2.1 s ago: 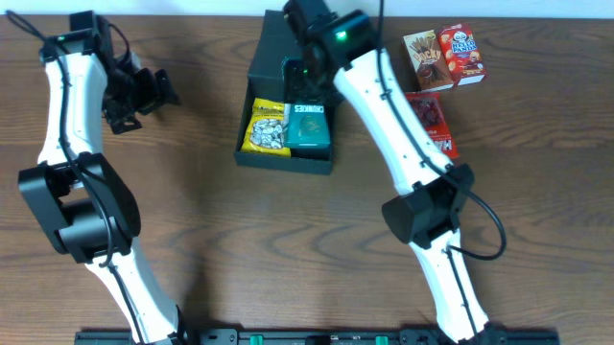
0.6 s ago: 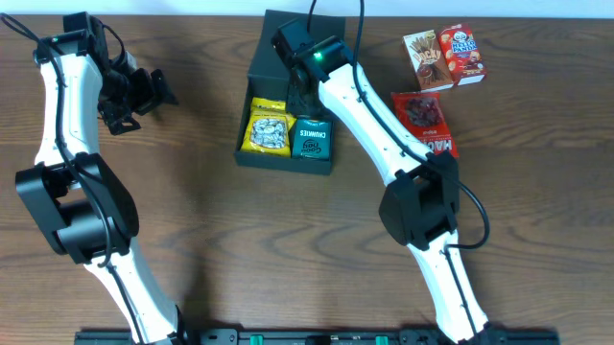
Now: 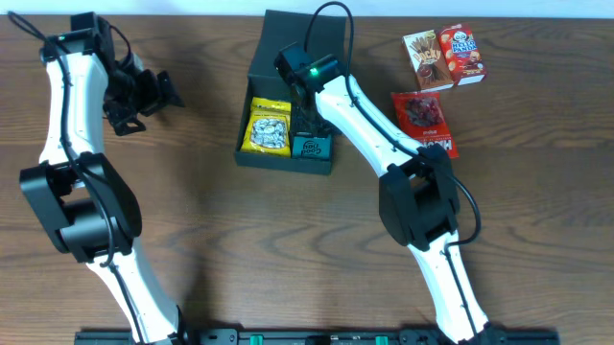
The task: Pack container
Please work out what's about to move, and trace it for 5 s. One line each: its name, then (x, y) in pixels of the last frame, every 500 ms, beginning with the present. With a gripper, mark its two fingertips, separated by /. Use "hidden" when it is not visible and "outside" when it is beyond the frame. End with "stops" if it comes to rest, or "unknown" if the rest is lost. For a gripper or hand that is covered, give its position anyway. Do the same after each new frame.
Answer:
red Hacks candy bag: (424, 127) (424, 127) (424, 127) (424, 127) (424, 127) (426, 127) (429, 125) (429, 123) (423, 120) (331, 110) (287, 112)
robot's left gripper: (146, 126)/(183, 104) (195, 115)/(232, 101) (221, 117)/(261, 107) (242, 131)/(280, 119) (252, 135)/(290, 122) (252, 135)/(290, 122) (252, 135)/(290, 123) (251, 135)/(288, 121) (220, 118)/(257, 101) (152, 103)/(191, 79) (145, 114)/(184, 90)
robot's right gripper: (317, 134)/(317, 134) (361, 70)/(361, 70) (430, 93)/(461, 96) (436, 98)/(472, 104) (425, 109)/(465, 113) (401, 117)/(442, 110) (408, 120)/(449, 114) (421, 119)/(429, 118) (423, 116)/(428, 115) (328, 87)/(333, 88) (276, 115)/(281, 115)

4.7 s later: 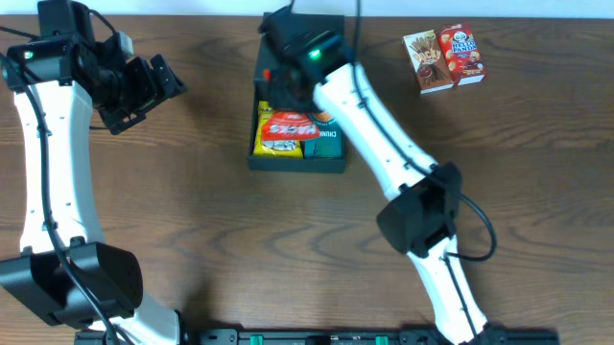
red Hacks candy bag: (289, 105) (285, 118) (284, 122) (284, 124) (285, 127) (285, 127) (285, 127) (277, 128) stops
robot's right gripper: (283, 103)/(289, 104) (279, 121)/(284, 121) (258, 125)/(302, 125) (279, 68)/(279, 68) (279, 126)/(279, 126) (273, 121)/(273, 121) (311, 112)/(311, 112) (287, 133)/(287, 133) (300, 128)/(300, 128) (281, 115)/(281, 115) (277, 138)/(277, 138)

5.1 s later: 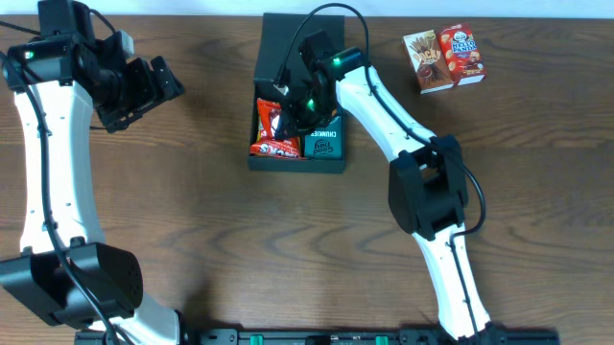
robot's right gripper: (277, 138)/(277, 138) (274, 132)/(274, 132) (280, 131)/(280, 131) (281, 153)/(281, 153) (279, 151)/(279, 151) (358, 60)/(358, 60) (437, 34)/(483, 30) (455, 32)/(498, 33) (447, 46)/(488, 47) (444, 55)/(483, 56) (437, 60)/(471, 61)

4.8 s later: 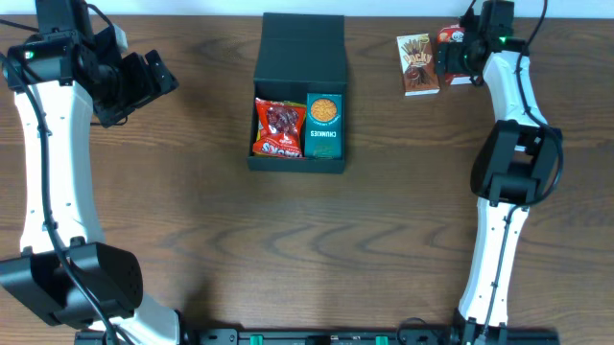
red Hello Panda box: (458, 55) (455, 56) (447, 61) (431, 59) (402, 56) (352, 91) (320, 119) (324, 121) (328, 124) stops
brown Pocky box: (417, 64) (417, 64) (413, 66) (396, 70) stops
robot's left gripper: (133, 105)/(175, 82) (134, 106)/(175, 83) (132, 107)/(174, 84) (132, 107)/(174, 84) (131, 107)/(173, 85) (131, 111)/(174, 91) stops
robot's right gripper: (438, 59)/(475, 61) (439, 61)/(467, 63) (435, 70)/(457, 71) (415, 72)/(437, 72) (400, 49)/(425, 48) (315, 99)/(341, 100) (308, 130)/(332, 134) (309, 140)/(349, 144) (318, 46)/(372, 50) (392, 65)/(435, 68) (380, 68)/(422, 67)

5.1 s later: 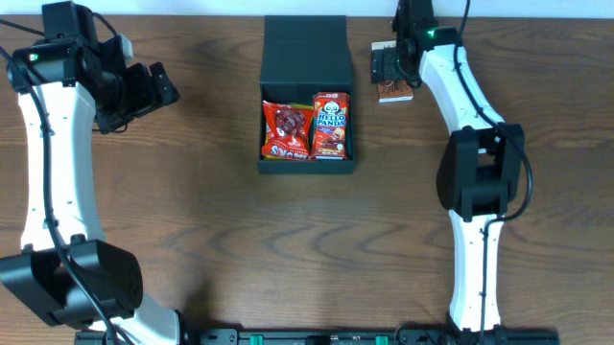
brown Pocky box: (392, 71) (392, 71) (392, 71) (393, 70) (375, 51) (334, 84) (297, 116) (290, 124) stops
robot's right gripper: (378, 71)/(419, 70) (374, 79)/(414, 78) (374, 85)/(412, 84) (382, 86)/(405, 85) (358, 69)/(383, 66) (288, 125)/(313, 122) (280, 141)/(303, 140) (280, 141)/(301, 141) (269, 157)/(312, 154) (259, 135)/(305, 130) (279, 111)/(280, 111)

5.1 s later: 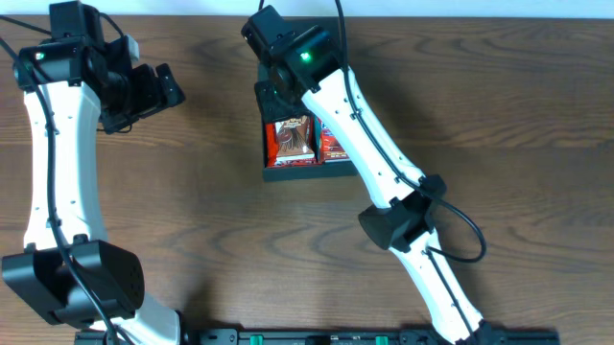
dark box with hinged lid: (307, 100) (307, 100) (307, 100) (307, 100) (307, 100) (305, 101) (299, 103) stops
red Hacks candy bag: (290, 137) (290, 137) (290, 137) (290, 137) (290, 137) (288, 138) (282, 142) stops
red Hello Panda box: (334, 127) (334, 127) (334, 127) (334, 127) (334, 127) (332, 129) (327, 133) (323, 138) stops
robot's left gripper: (138, 115)/(182, 96) (142, 114)/(185, 96) (179, 109)/(222, 96) (209, 99)/(230, 89) (250, 92)/(251, 92) (251, 96)/(251, 96) (248, 99)/(249, 98) (243, 97)/(243, 96) (240, 85)/(241, 84) (236, 87)/(237, 86) (243, 79)/(243, 78)
robot's right gripper: (281, 111)/(281, 111) (296, 127)/(296, 127) (299, 134)/(299, 134) (351, 50)/(351, 50) (381, 82)/(381, 82) (364, 78)/(364, 78) (340, 89)/(340, 89) (341, 99)/(341, 99) (343, 87)/(343, 87) stops

